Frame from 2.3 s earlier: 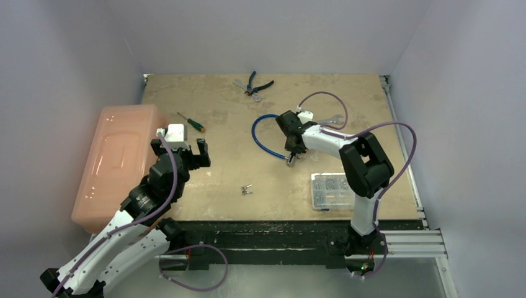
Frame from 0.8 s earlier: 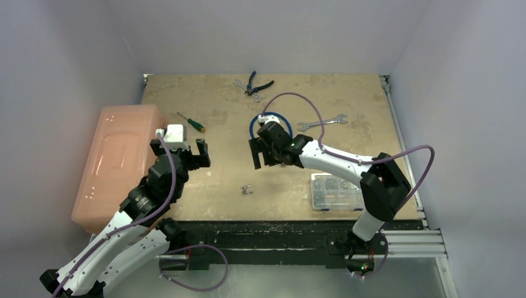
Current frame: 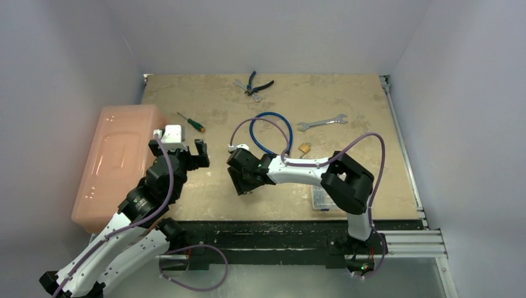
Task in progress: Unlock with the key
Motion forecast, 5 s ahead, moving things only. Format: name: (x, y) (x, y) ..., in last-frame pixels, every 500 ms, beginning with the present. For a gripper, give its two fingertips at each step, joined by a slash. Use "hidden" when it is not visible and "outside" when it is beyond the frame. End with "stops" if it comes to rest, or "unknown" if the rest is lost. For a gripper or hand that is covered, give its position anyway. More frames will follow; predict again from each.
small silver keys on a ring: (247, 189) (246, 192) (251, 195) (257, 187) (263, 176) (268, 169) (270, 170) (270, 170) (268, 172) (262, 168) (251, 158)
robot's left gripper: (176, 143)/(205, 143) (176, 143)/(205, 143) (176, 143)/(205, 144) (200, 145)/(223, 153) (242, 157)/(253, 167) (264, 165)/(269, 173) (269, 169)/(273, 175) (268, 167)/(270, 170) (268, 168)/(269, 169) (262, 164)/(262, 165) (245, 154)/(245, 154)
robot's right gripper: (239, 190)/(250, 185) (242, 188)/(242, 187) (246, 190)/(246, 190) (252, 176)/(252, 175) (266, 160)/(266, 160) (269, 162)/(269, 162) (269, 164)/(269, 164) (268, 164)/(268, 164) (267, 163)/(267, 163) (263, 164)/(279, 155) (263, 169)/(273, 159)

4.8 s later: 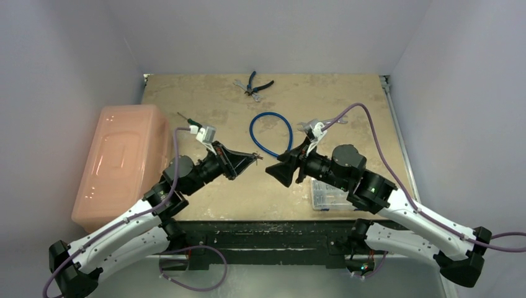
small silver keys on a ring: (257, 158) (246, 158) (251, 157) (251, 156) (251, 156) (251, 156) (258, 172) (267, 182) stops
robot's left gripper: (254, 156)/(255, 156) (243, 158)/(243, 157) (247, 156)/(248, 156) (249, 156)/(250, 156) (249, 156)/(249, 155) (249, 155)/(249, 155) (224, 163)/(236, 156) (231, 166)/(245, 163) (259, 178)/(268, 181) stops
robot's right gripper: (266, 168)/(277, 157) (258, 173)/(266, 166) (254, 168)/(260, 159) (253, 160)/(257, 155) (252, 159)/(255, 154) (253, 156)/(254, 156) (255, 164)/(255, 164) (274, 181)/(274, 181) stops

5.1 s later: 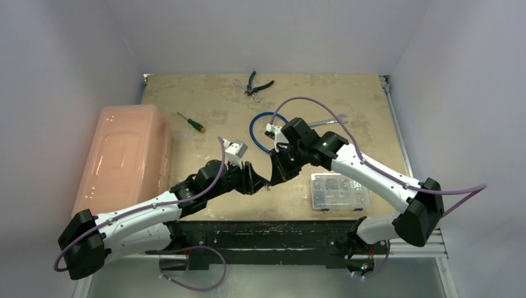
small silver keys on a ring: (268, 186) (265, 186) (266, 187) (267, 189) (267, 190) (265, 189) (265, 189) (261, 187) (257, 183) (251, 181) (249, 182)
robot's left gripper: (261, 178)/(267, 181) (251, 174)/(261, 180) (263, 183)/(267, 189) (266, 186)/(268, 190) (265, 184)/(269, 192) (262, 183)/(265, 187) (264, 186)/(264, 187) (262, 183)/(262, 184) (255, 180)/(256, 181) (247, 179)/(248, 179) (246, 181)/(247, 181)
robot's right gripper: (271, 183)/(272, 183) (270, 181)/(270, 181) (269, 186)/(269, 186) (269, 186)/(269, 186) (268, 187)/(268, 186) (267, 186)/(267, 186) (268, 187)/(268, 187) (262, 187)/(271, 175) (273, 149)/(296, 150) (275, 145)/(298, 152) (276, 147)/(295, 155)

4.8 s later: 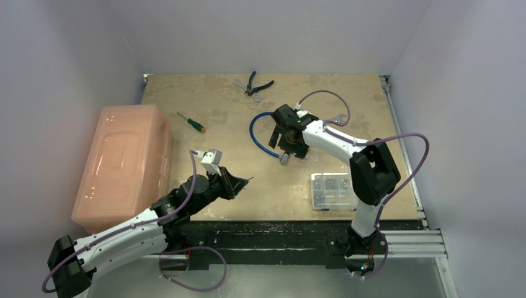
small silver keys on a ring: (248, 181) (251, 182) (252, 184) (252, 184) (254, 186) (258, 186) stops
blue cable lock: (271, 136) (271, 136) (271, 136) (269, 136) (267, 138) (269, 143) (270, 147) (269, 147) stops
robot's left gripper: (245, 180)/(246, 181) (249, 182)/(249, 182) (250, 184)/(251, 184) (250, 184)/(251, 184) (252, 184)/(253, 184) (257, 182)/(258, 182) stops
robot's right gripper: (276, 146)/(296, 154) (279, 148)/(296, 156) (283, 153)/(293, 157) (283, 154)/(285, 156) (281, 153)/(285, 155) (279, 163)/(282, 166) (278, 167)/(280, 170) (274, 168)/(277, 171) (270, 168)/(273, 172) stops

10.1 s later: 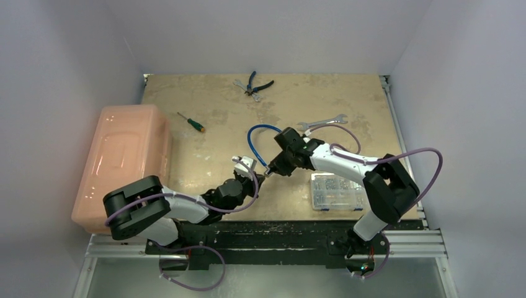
small silver keys on a ring: (265, 177) (267, 175) (269, 180) (268, 182) (263, 187) (264, 190) hidden (279, 192) stops
blue cable lock: (268, 148) (264, 149) (263, 151) (259, 154) (252, 159) (253, 160) (259, 161) (264, 161) stops
robot's left gripper: (263, 175)/(264, 175) (266, 178)/(267, 179) (269, 181)/(270, 182) (270, 184)/(271, 186) (272, 181)/(280, 196) (271, 185)/(282, 210) (263, 179)/(279, 200) (254, 178)/(273, 180) (256, 175)/(269, 171) (264, 180)/(272, 174) (271, 176)/(276, 172)
robot's right gripper: (271, 168)/(274, 171) (270, 169)/(274, 172) (271, 171)/(275, 174) (270, 174)/(274, 176) (265, 178)/(269, 181) (267, 179)/(271, 182) (277, 181)/(281, 183) (282, 179)/(286, 181) stops

